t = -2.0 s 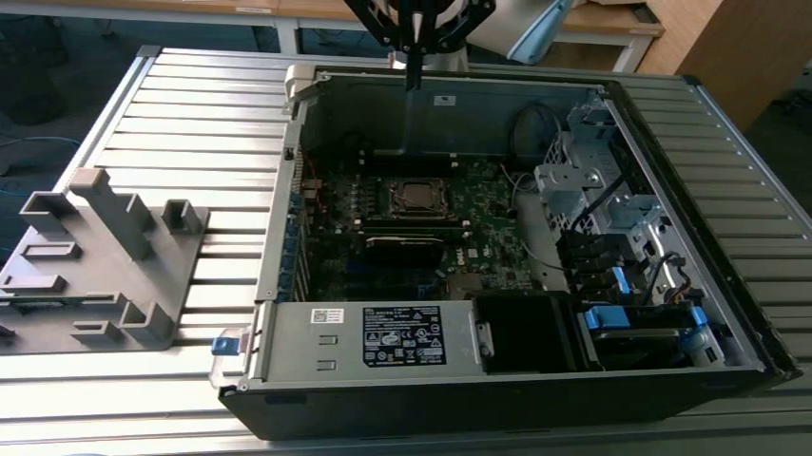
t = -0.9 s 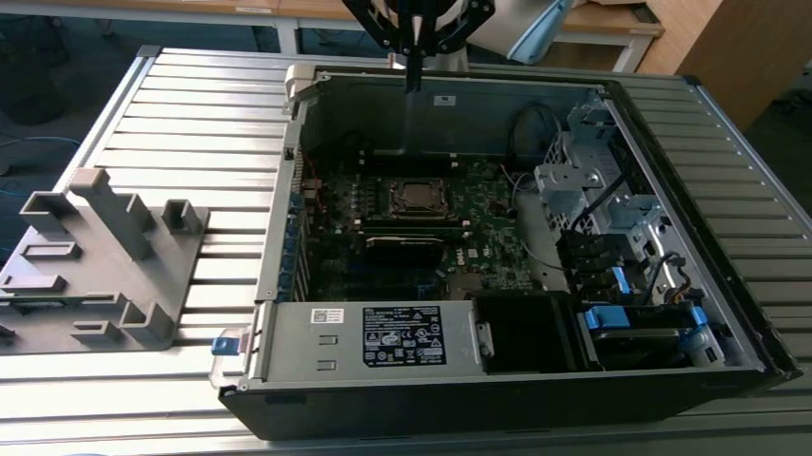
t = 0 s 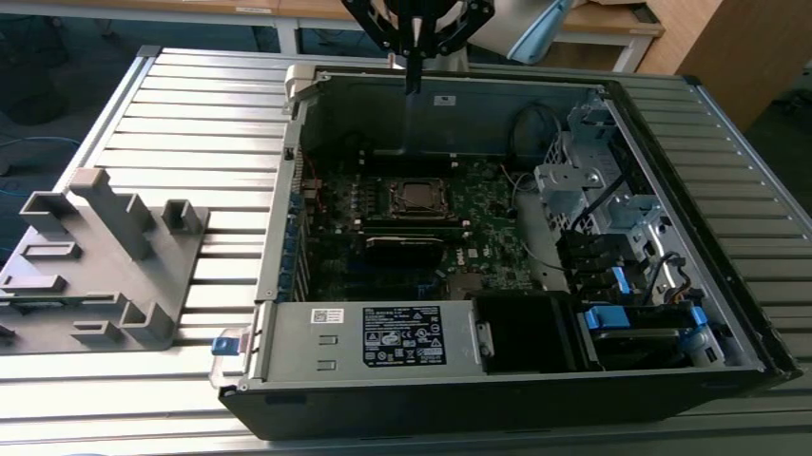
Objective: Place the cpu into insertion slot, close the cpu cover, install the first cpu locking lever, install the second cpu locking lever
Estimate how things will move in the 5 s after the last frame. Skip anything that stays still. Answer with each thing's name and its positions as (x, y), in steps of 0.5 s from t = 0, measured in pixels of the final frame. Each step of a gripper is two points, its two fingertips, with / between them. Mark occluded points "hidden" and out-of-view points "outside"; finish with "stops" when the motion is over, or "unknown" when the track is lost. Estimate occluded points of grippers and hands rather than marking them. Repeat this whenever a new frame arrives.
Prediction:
gripper: (414, 98)/(414, 98) (414, 99)/(414, 99) (414, 99)/(414, 99) (414, 101)/(414, 101) (414, 102)/(414, 102) (413, 107)/(413, 107) (413, 113)/(413, 113) (412, 120)/(412, 120) stops

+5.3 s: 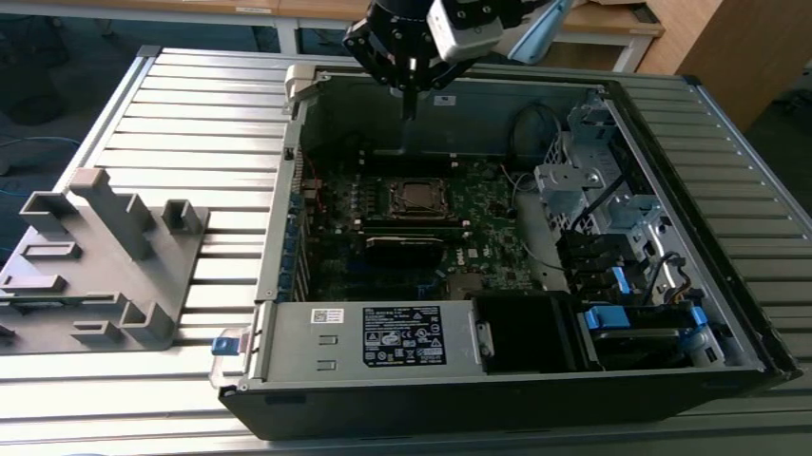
gripper: (411, 122)/(411, 122) (410, 127)/(410, 127) (410, 129)/(410, 129) (408, 129)/(408, 129) (406, 129)/(406, 129) (406, 133)/(406, 133) (406, 139)/(406, 139) (406, 141)/(405, 141) stops

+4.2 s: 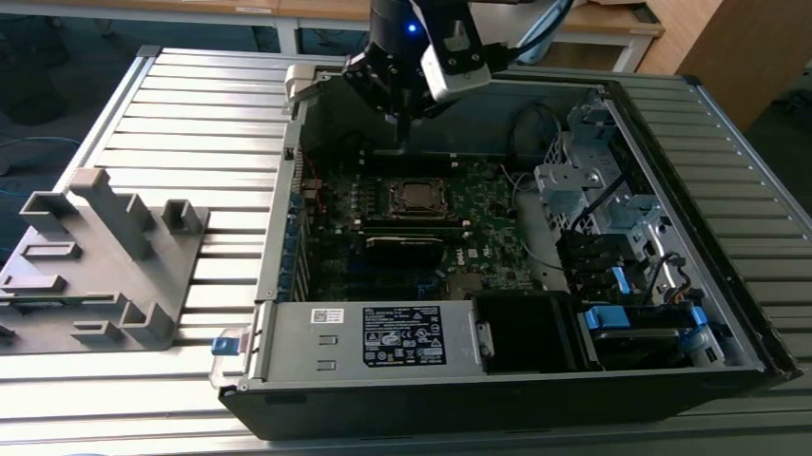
gripper: (405, 144)/(405, 144) (405, 145)/(405, 145) (405, 149)/(405, 149) (405, 152)/(405, 152) (405, 152)/(405, 152) (405, 153)/(405, 153) (405, 155)/(404, 155) (404, 157)/(404, 157) (404, 160)/(404, 160) stops

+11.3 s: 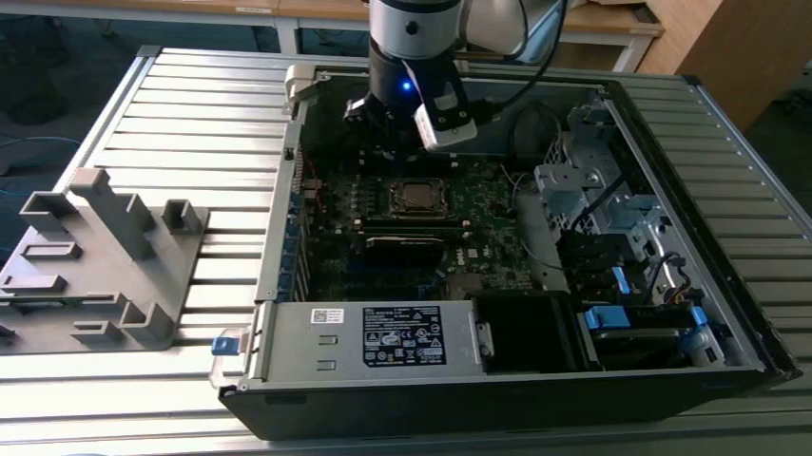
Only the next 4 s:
gripper: (404, 174)/(403, 174) (405, 176)/(405, 176) (408, 181)/(408, 181) (410, 183)/(409, 183) (412, 185)/(412, 185) (414, 189)/(414, 189) (413, 193)/(413, 193) stops

